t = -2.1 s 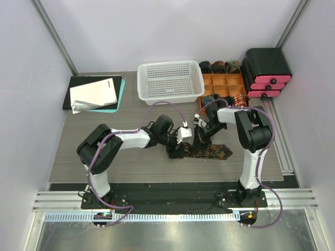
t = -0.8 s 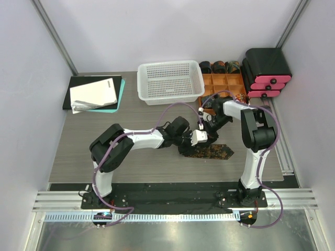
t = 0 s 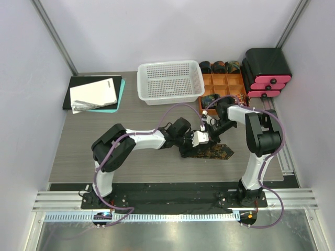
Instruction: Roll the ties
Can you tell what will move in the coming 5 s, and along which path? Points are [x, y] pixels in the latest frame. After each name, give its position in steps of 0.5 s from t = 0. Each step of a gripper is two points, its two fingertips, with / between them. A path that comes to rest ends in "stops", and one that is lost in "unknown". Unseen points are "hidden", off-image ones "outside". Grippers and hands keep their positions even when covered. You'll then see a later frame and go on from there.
robot's left gripper: [193, 147]/[194, 156] [186, 145]/[189, 157] [197, 145]/[198, 155] [200, 147]/[201, 153] [198, 147]/[199, 153] [198, 147]/[199, 153] [198, 147]/[198, 154] [191, 144]/[193, 156] [190, 142]/[192, 156] [197, 147]/[197, 154] [198, 148]/[198, 154]
robot's right gripper: [200, 150]/[200, 150] [205, 152]/[205, 152] [201, 153]/[201, 153] [198, 152]/[198, 152] [200, 144]/[203, 146] [200, 142]/[205, 145] [199, 147]/[202, 149] [202, 151]/[202, 151] [203, 153]/[203, 153] [199, 152]/[199, 152] [198, 152]/[198, 152]

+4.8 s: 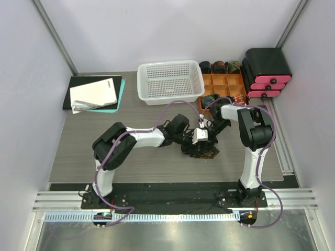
dark orange-patterned tie: [203, 150] [203, 150] [203, 150] [203, 150] [205, 150] [206, 151] [203, 150] [199, 150] [196, 150] stops
robot's left gripper: [198, 147]/[199, 154] [196, 149]/[197, 155] [195, 150]/[196, 156] [197, 149]/[198, 156] [195, 145]/[197, 155] [192, 145]/[194, 159] [199, 140]/[199, 156] [196, 147]/[196, 155] [192, 146]/[193, 154] stops
robot's right gripper: [198, 152]/[199, 152] [198, 152]/[199, 152] [201, 145]/[203, 145] [200, 144]/[205, 146] [206, 150]/[206, 150] [210, 153]/[210, 153] [206, 153]/[207, 153] [201, 152]/[201, 152] [202, 138]/[209, 141] [200, 144]/[209, 152] [198, 146]/[203, 150]

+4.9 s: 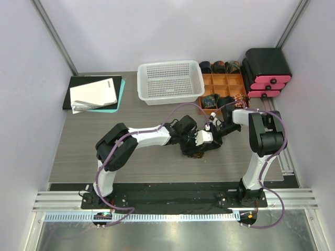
dark orange-patterned tie: [196, 150] [195, 149] [194, 148] [192, 146] [192, 145] [192, 145] [193, 138] [218, 90] [233, 85] [238, 85] [237, 86]
robot's left gripper: [192, 147]/[193, 154] [192, 147]/[193, 154] [190, 145]/[193, 155] [177, 138]/[183, 153] [189, 140]/[193, 155] [193, 145]/[194, 152] [185, 137]/[189, 153] [176, 123]/[184, 140] [172, 124]/[182, 139] [168, 127]/[178, 142] [167, 128]/[177, 142]
robot's right gripper: [198, 146]/[203, 150] [197, 146]/[202, 150] [198, 146]/[198, 147] [197, 144]/[197, 144] [195, 143]/[195, 143] [195, 144]/[195, 144] [196, 134]/[196, 134] [222, 90]/[223, 90] [237, 82]/[238, 82] [240, 81]/[241, 81] [239, 84]/[240, 84]

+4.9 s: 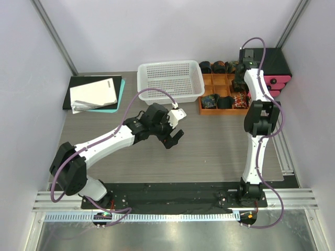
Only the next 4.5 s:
robot's left gripper: [167, 128]/[177, 142] [167, 128]/[178, 143] [167, 129]/[177, 143] [166, 130]/[176, 144] [166, 129]/[176, 144] [165, 129]/[176, 144] [164, 130]/[175, 145] [163, 130]/[174, 144] [156, 120]/[169, 132] [134, 114]/[150, 121]
robot's right gripper: [239, 84]/[240, 84] [238, 89]/[238, 89] [238, 90]/[238, 91] [237, 89]/[238, 89] [233, 87]/[239, 88] [234, 85]/[239, 86] [234, 84]/[236, 84] [234, 87]/[235, 87] [229, 81]/[242, 82] [228, 91]/[246, 91]

